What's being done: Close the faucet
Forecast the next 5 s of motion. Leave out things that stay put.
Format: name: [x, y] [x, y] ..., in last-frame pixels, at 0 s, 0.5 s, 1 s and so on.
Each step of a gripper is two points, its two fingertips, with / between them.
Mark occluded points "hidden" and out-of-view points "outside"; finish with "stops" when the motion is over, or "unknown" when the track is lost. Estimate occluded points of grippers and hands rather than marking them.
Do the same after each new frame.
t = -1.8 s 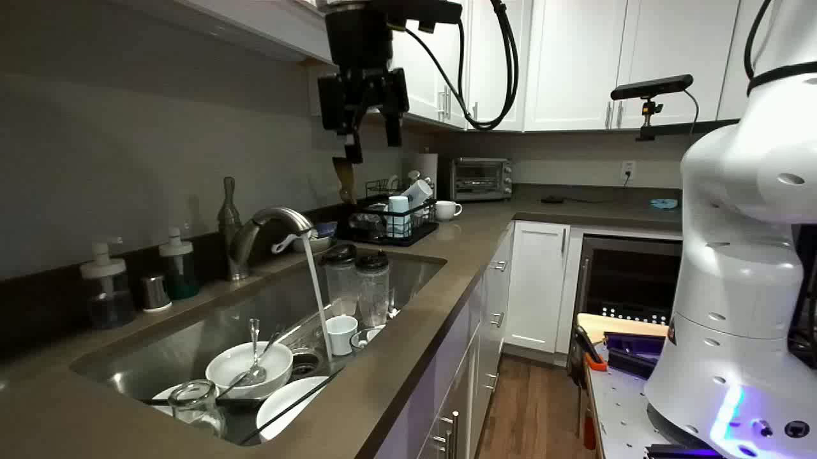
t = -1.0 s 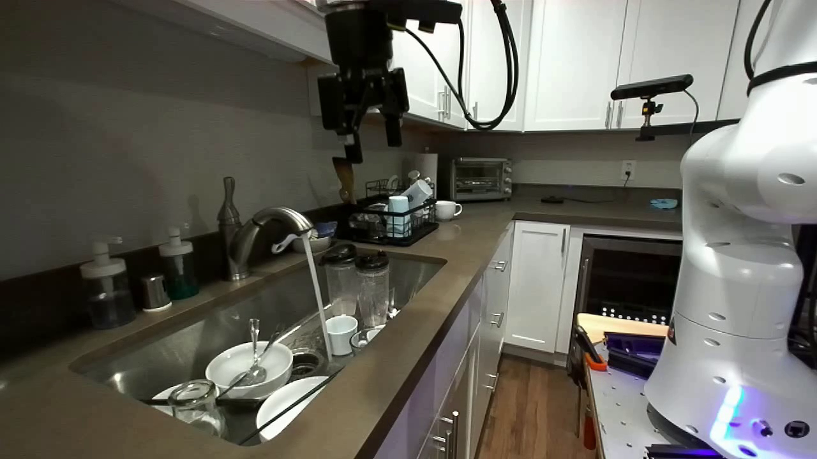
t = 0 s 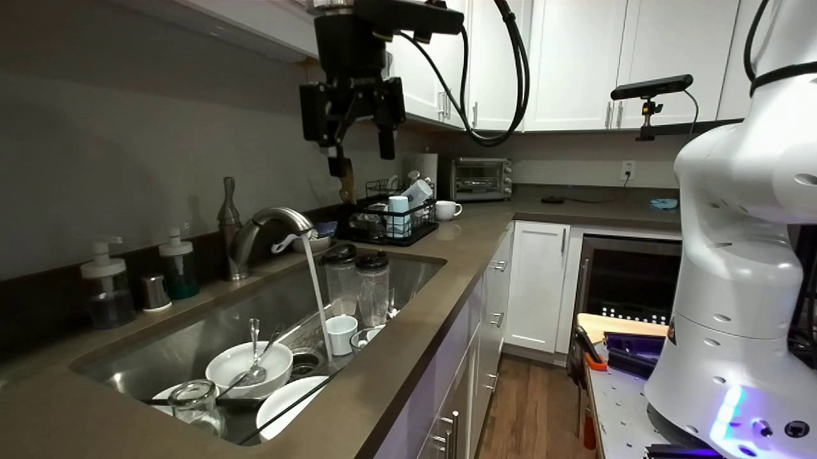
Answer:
gripper: [386, 159]/[341, 175] [382, 156]/[335, 171] [341, 143]/[290, 143] [309, 156]/[259, 149] [301, 156]/[251, 148] [291, 133]/[245, 123] [278, 151]/[234, 144] [272, 149]/[229, 143] [274, 141]/[233, 138] [267, 149]/[227, 146] [259, 162]/[218, 160]

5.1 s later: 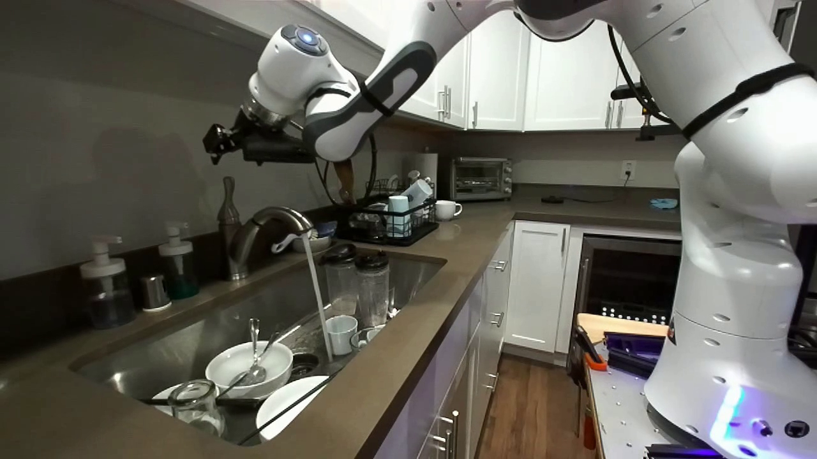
gripper: [256, 163]/[216, 161] [250, 160]/[218, 158] [238, 164]/[226, 163] [222, 169]/[221, 169] [224, 170]/[223, 170] [227, 172]/[226, 173] [226, 173]/[225, 173] [232, 175]/[231, 175] [244, 178]/[243, 179] [240, 163]/[239, 163] [226, 164]/[225, 164]

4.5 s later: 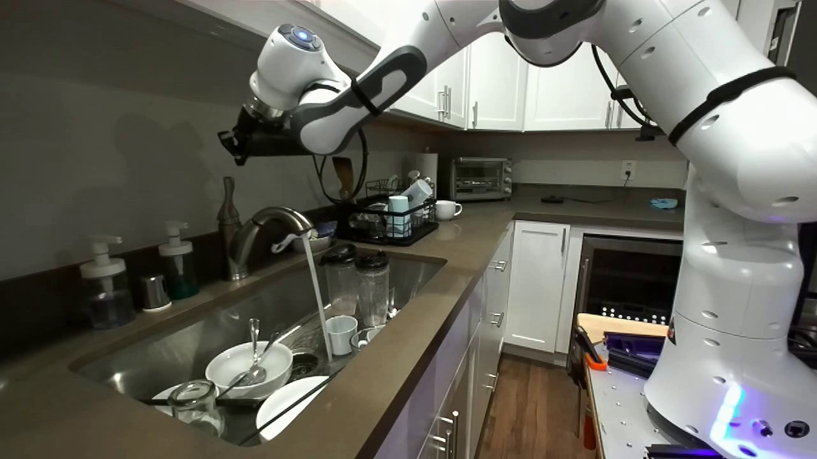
gripper: [240, 162]/[238, 162] [225, 165]/[224, 165] [220, 171]/[219, 171] [222, 174]/[221, 174] [231, 176]/[229, 176] [242, 179]/[240, 179] [240, 172]/[239, 172] [226, 163]/[225, 163] [225, 167]/[224, 167] [222, 169]/[221, 169] [223, 174]/[222, 174]

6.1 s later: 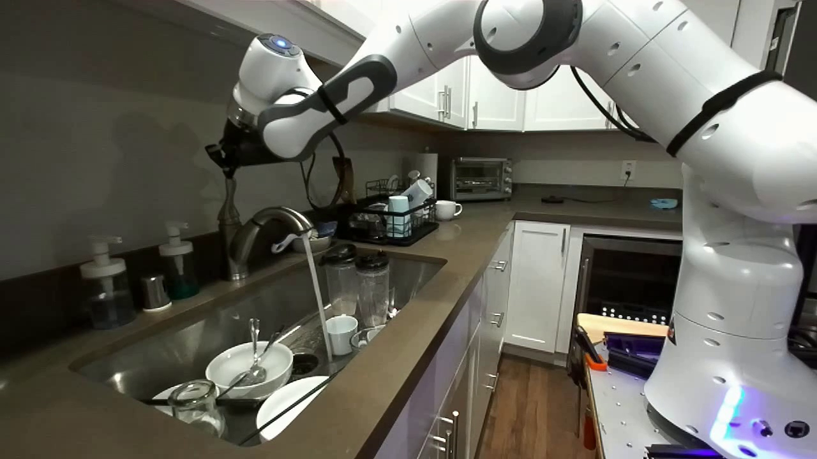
gripper: [229, 175]/[228, 175] [239, 181]/[238, 181] [246, 183]/[245, 183] [240, 176]/[239, 176] [230, 175]/[229, 175] [225, 175]/[224, 175] [226, 176]/[225, 176] [230, 177]/[228, 177] [230, 177]/[229, 177] [231, 178]/[229, 178] [235, 187]/[234, 187]

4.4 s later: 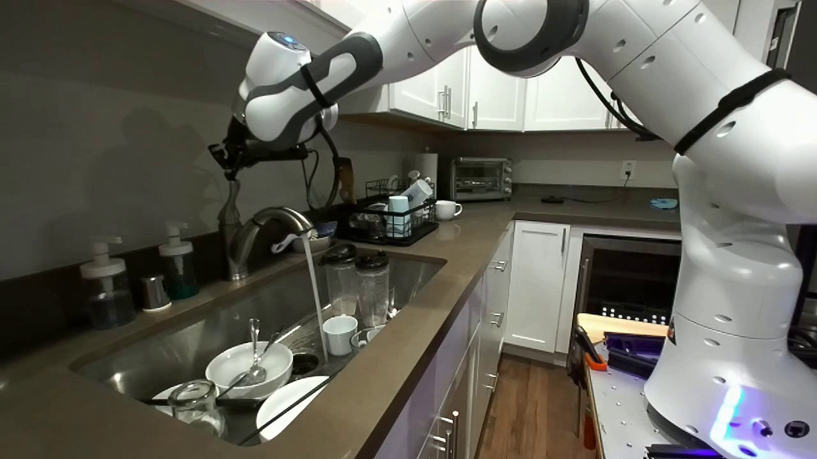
gripper: [230, 178]/[229, 178] [235, 183]/[233, 183] [236, 190]/[235, 190] [238, 189]/[236, 189] [251, 187]/[246, 187] [273, 182]/[250, 182] [289, 176]/[253, 177] [303, 174]/[268, 177] [316, 174]/[281, 176] [334, 165]/[303, 172] [344, 145]/[315, 152]

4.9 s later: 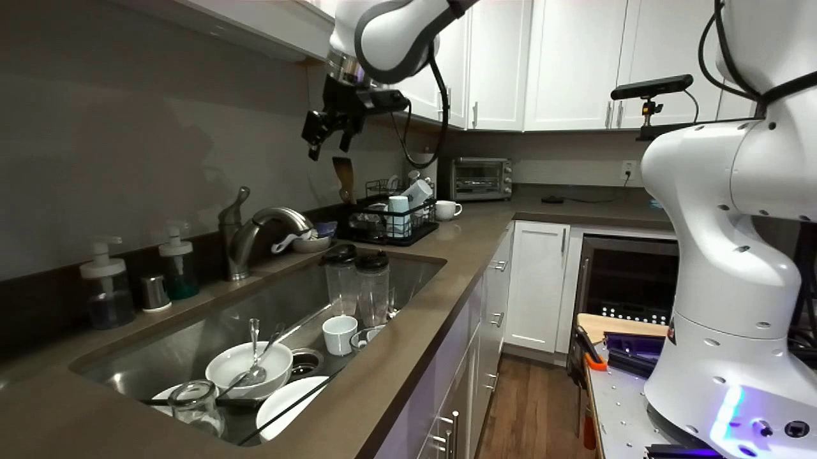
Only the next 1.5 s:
gripper: [342, 151]/[314, 159] [351, 135]/[323, 142] [359, 135]/[332, 143] [361, 133]/[334, 141]

